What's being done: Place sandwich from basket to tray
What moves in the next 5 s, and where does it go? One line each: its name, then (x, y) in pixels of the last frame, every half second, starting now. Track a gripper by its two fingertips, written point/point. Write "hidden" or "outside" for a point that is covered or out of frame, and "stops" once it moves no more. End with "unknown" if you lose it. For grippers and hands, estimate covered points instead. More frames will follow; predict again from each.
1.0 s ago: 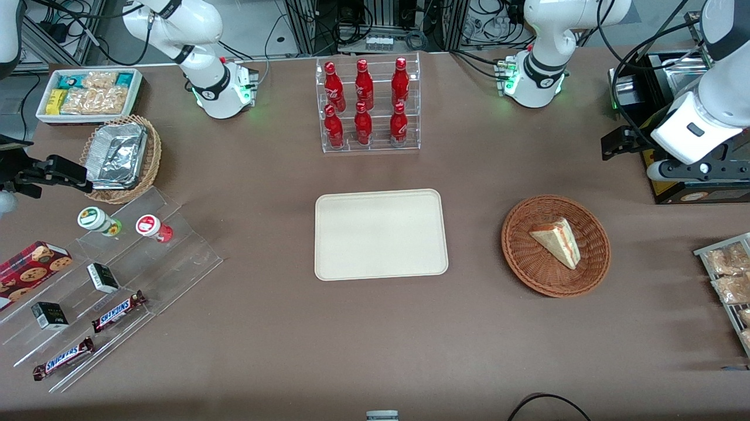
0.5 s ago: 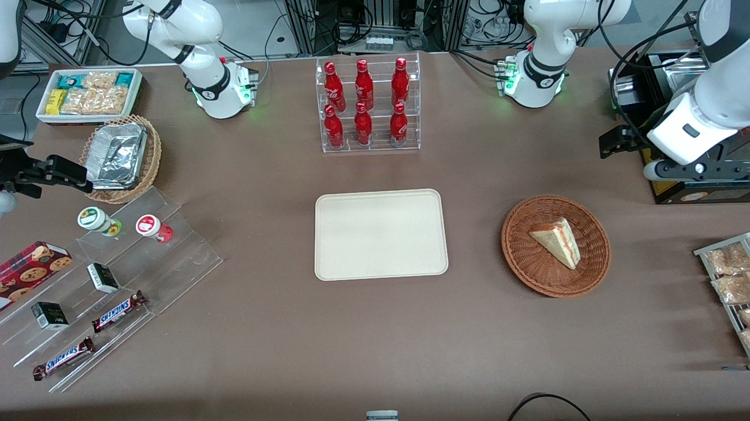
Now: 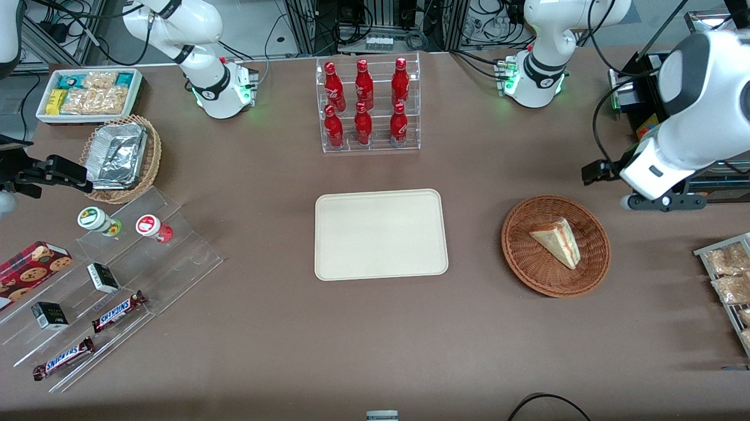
triangular sandwich: (558, 241) (558, 241) (558, 241) (558, 241) (558, 241) (558, 241) (558, 241) (554, 242) (533, 243) (466, 242) (413, 237)
gripper: (587, 181)/(630, 180) (576, 204)/(611, 193) (570, 229)/(593, 207) (563, 241)/(583, 216) (556, 244)/(576, 221) (550, 242)/(570, 219) (552, 235)/(562, 224) (560, 229)/(565, 223) (531, 232)/(536, 228) (469, 225)/(474, 223) (405, 216)/(410, 215)

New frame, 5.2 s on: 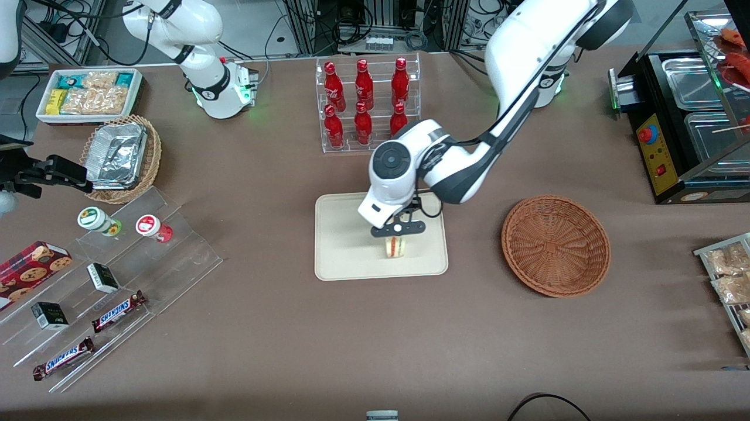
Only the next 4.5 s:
gripper: (393, 216)/(399, 215) (384, 215)/(389, 215) (386, 216)/(391, 215) (379, 217)/(398, 214) (371, 219)/(402, 215) (374, 222)/(409, 217) (430, 227)/(469, 224) (503, 227)/(545, 222) (527, 232)/(569, 225) (588, 198)/(633, 193)

